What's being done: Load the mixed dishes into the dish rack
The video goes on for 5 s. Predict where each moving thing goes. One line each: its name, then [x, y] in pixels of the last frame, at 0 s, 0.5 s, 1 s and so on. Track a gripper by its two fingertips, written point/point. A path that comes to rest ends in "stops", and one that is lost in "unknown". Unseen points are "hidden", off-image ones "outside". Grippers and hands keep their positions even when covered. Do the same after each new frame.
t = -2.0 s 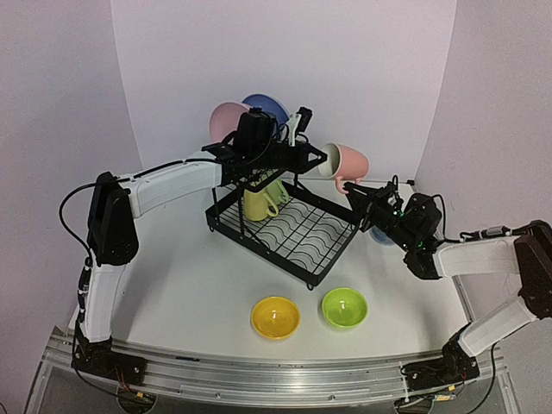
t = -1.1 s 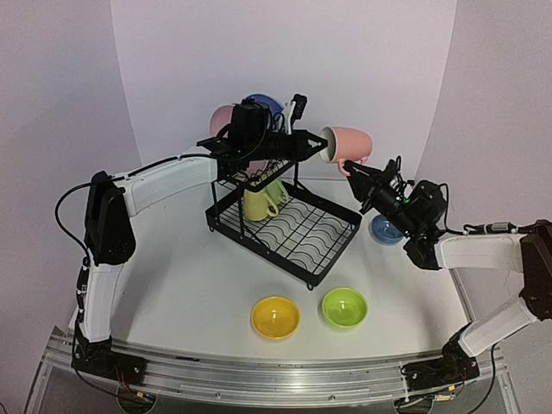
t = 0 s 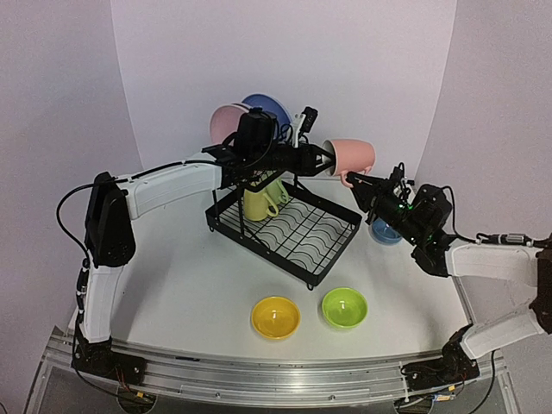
pink mug: [349, 159] [354, 170] [358, 181] [338, 192] [309, 213] [281, 225] [265, 220] [253, 217] [244, 213] stops
robot's left gripper: [326, 160]/[335, 161] [329, 166]/[338, 168] [334, 159]/[343, 164] [310, 114]/[317, 132] [229, 102]/[251, 118] [132, 132]/[160, 134] [126, 174]/[151, 174] [124, 177]/[149, 177] [125, 180]/[149, 179] [131, 180]/[154, 180] [136, 168]/[158, 173]
robot's right gripper: [350, 175]/[350, 177] [361, 185]/[360, 187] [361, 198]/[362, 201] [349, 213]/[351, 214] [321, 222]/[323, 222] [293, 229]/[295, 228] [279, 229]/[281, 228] [263, 222]/[265, 221] [257, 219]/[258, 218] [255, 221]/[264, 214] [263, 221]/[284, 206]

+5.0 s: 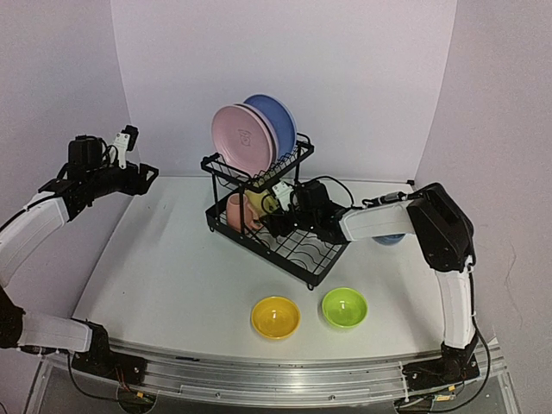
yellow bowl: [275, 317] [275, 317] [275, 317] [275, 317] [278, 310] [286, 289] [294, 268] [303, 247] [314, 229] [326, 212] [331, 213]
robot's left gripper: [136, 168]/[157, 173] [160, 179]/[177, 191] [226, 239]/[233, 259] [230, 243]/[239, 262] [224, 238]/[235, 257] [220, 235]/[232, 254] [192, 210]/[210, 222] [166, 200]/[188, 209] [156, 203]/[180, 212] stops
robot's right gripper: [262, 219]/[282, 205] [279, 208]/[304, 195] [315, 226]/[342, 223] [295, 288]/[318, 286] [287, 307]/[303, 304] [293, 307]/[293, 306] [284, 291]/[284, 291] [328, 220]/[328, 220] [341, 187]/[341, 187] [339, 190]/[339, 190] [343, 200]/[343, 200]

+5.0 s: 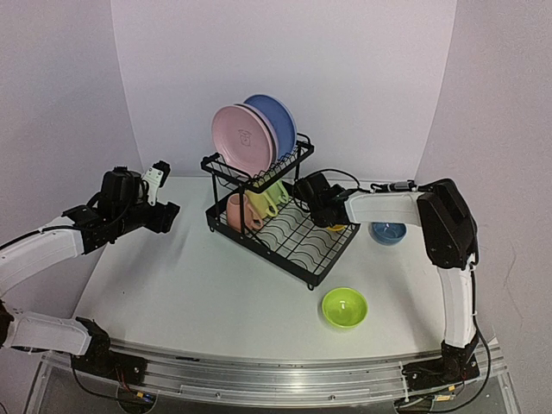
yellow bowl: [331, 213] [333, 215] hidden [326, 219] stops
robot's left gripper: [154, 200]/[177, 209] [153, 200]/[177, 209] [153, 201]/[177, 211] [154, 202]/[178, 212] [154, 203]/[177, 212] [154, 203]/[177, 212] [154, 203]/[177, 212] [156, 203]/[180, 213] [153, 214]/[177, 218] [148, 227]/[172, 225] [150, 231]/[173, 229]
robot's right gripper: [343, 199]/[343, 199] [345, 201]/[345, 200] [343, 205]/[343, 205] [338, 207]/[338, 207] [336, 212]/[336, 211] [332, 218]/[338, 211] [326, 226]/[340, 204] [324, 216]/[344, 189] [348, 208]/[380, 196] [399, 227]/[415, 237] [401, 229]/[411, 237]

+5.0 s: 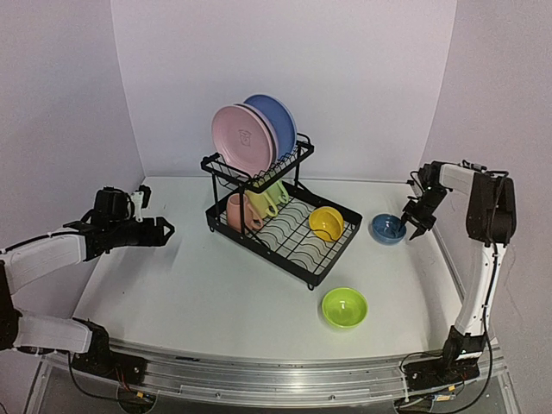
blue bowl: [388, 229] [396, 228] [382, 206] [338, 220] hidden hidden hidden hidden hidden [316, 234] [316, 234]
robot's left gripper: [150, 231]/[173, 229] [150, 232]/[172, 230] [150, 225]/[173, 225] [149, 219]/[172, 219] [148, 223]/[171, 223] stops
robot's right gripper: [401, 230]/[410, 238] [408, 236]/[408, 237] [405, 199]/[406, 199] [342, 204]/[343, 203] [324, 209]/[324, 208] [328, 205]/[328, 204] [330, 210]/[330, 209] [328, 211]/[328, 211] [324, 220]/[324, 220] [322, 223]/[324, 218] [317, 227]/[324, 212]

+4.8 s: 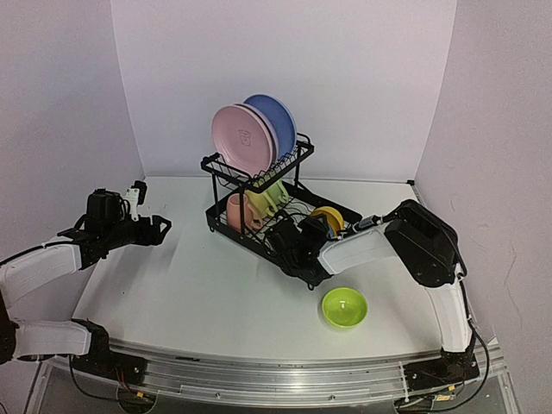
green bowl: [344, 307] [344, 307] [344, 307] [344, 307] [344, 307] [341, 279] [337, 250] [320, 238] hidden hidden hidden
robot's left gripper: [147, 223]/[169, 224] [147, 223]/[170, 224] [149, 221]/[171, 223] [152, 220]/[173, 222] [154, 223]/[174, 225] [153, 224]/[173, 226] [152, 225]/[172, 227] [164, 210]/[180, 218] stops
robot's right gripper: [320, 226]/[324, 217] [314, 219]/[326, 197] [304, 221]/[328, 192] [348, 270]/[380, 268] [359, 312]/[384, 317] [358, 315]/[359, 315] [365, 246]/[366, 245] [340, 223]/[342, 222] [316, 225]/[317, 224] [317, 216]/[318, 215] [318, 217]/[318, 217]

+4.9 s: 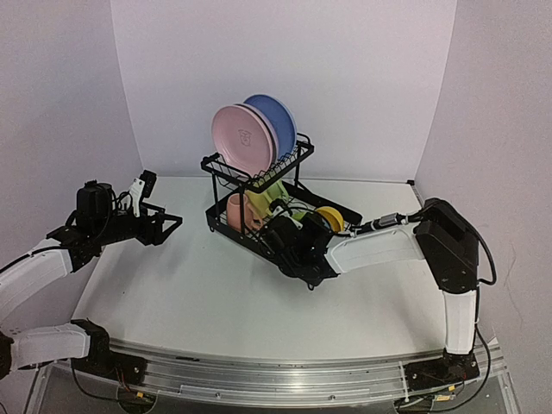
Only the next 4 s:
robot's left gripper: [164, 212]/[181, 220] [163, 211]/[180, 220] [163, 212]/[180, 220] [162, 212]/[180, 220] [161, 211]/[179, 219] [161, 211]/[179, 220] [161, 211]/[179, 219] [152, 221]/[175, 224] [131, 237]/[159, 233]
robot's right gripper: [318, 217]/[319, 216] [315, 226]/[316, 225] [315, 231]/[315, 230] [315, 232]/[315, 231] [314, 244]/[317, 239] [310, 250]/[323, 232] [299, 256]/[320, 227] [331, 206]/[363, 205] [418, 245]/[445, 261]

